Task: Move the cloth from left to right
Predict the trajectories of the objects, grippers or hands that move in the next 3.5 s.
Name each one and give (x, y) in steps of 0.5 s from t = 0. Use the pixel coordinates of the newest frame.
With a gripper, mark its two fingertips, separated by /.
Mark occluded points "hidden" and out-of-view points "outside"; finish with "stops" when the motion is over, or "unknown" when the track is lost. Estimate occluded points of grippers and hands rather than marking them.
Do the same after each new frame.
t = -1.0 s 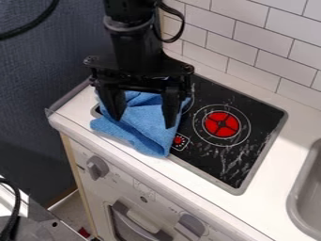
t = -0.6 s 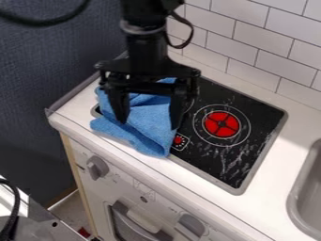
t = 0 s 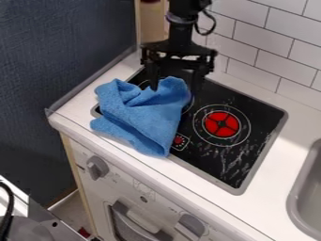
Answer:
blue cloth: (141, 116) (138, 116) (143, 119) (173, 125) (202, 129) (210, 129) (217, 130) (224, 133)
black robot gripper: (154, 91)/(194, 96) (131, 98)/(168, 100) (138, 108)/(175, 109) (176, 117)/(213, 120) (212, 125)/(251, 131) (223, 123)/(264, 131) (217, 95)/(260, 104) (193, 65)/(238, 68)

